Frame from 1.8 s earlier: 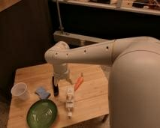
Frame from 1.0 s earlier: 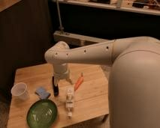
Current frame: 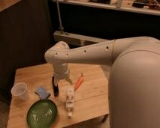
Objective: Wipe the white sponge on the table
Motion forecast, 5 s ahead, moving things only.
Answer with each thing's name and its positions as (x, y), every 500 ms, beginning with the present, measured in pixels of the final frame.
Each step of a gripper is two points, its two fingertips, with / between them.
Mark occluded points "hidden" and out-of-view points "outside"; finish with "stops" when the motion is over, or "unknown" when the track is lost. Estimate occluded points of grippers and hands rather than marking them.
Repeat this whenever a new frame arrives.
robot's right gripper: (56, 84)/(72, 82) (56, 84)/(72, 82) (55, 79)/(70, 77) (47, 72)/(61, 69) (44, 71)/(58, 67) (44, 71)/(58, 67) (38, 76)/(52, 70) (36, 80)/(49, 74) (34, 85)/(47, 79) (32, 92)/(45, 86) (33, 95)/(45, 89)

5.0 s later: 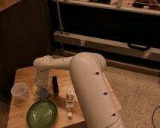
blue-grey sponge: (43, 93) (44, 93) (42, 94) (41, 94) (40, 93) (39, 91) (42, 90) (47, 88) (49, 90) (45, 96) (39, 100)
green plate: (42, 114) (42, 114) (42, 114) (42, 114) (42, 114) (42, 114) (42, 114) (42, 114) (42, 114) (41, 117) (39, 121)
black stapler: (55, 86) (55, 86) (55, 86) (55, 86) (55, 86) (55, 86) (56, 86) (57, 86) (60, 86) hidden hidden
robot's right gripper: (33, 95)/(45, 89) (35, 95)/(47, 89) (37, 94)/(46, 90) (39, 92)/(43, 91) (39, 92)/(43, 90) (39, 88)/(43, 87) (39, 86)/(43, 84) (47, 84)/(50, 83) (51, 86)/(54, 84) (45, 94)/(49, 92) (37, 98)/(41, 95)

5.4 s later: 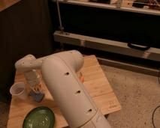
blue-grey sponge: (37, 96) (45, 89) (53, 91) (50, 100) (45, 99) (42, 96) (43, 92) (50, 91) (50, 99) (43, 101) (37, 100)
robot's right gripper: (36, 93)/(40, 90) (44, 85)/(47, 83) (54, 87)/(57, 86) (49, 97)/(53, 94) (38, 100)/(42, 97) (35, 96)/(39, 93) (42, 88)/(45, 86) (51, 87)/(54, 86) (50, 95)/(54, 93) (41, 100)/(44, 97) (36, 97)/(40, 95)

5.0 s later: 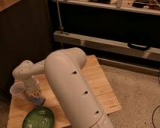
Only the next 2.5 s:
blue-grey sponge: (37, 100) (40, 92) (48, 89) (48, 93) (47, 98) (45, 102)
robot's right gripper: (36, 97)/(40, 95) (39, 88)/(42, 86) (49, 86)/(52, 84) (55, 87)/(58, 85) (49, 96)/(53, 93) (42, 97)/(46, 95)

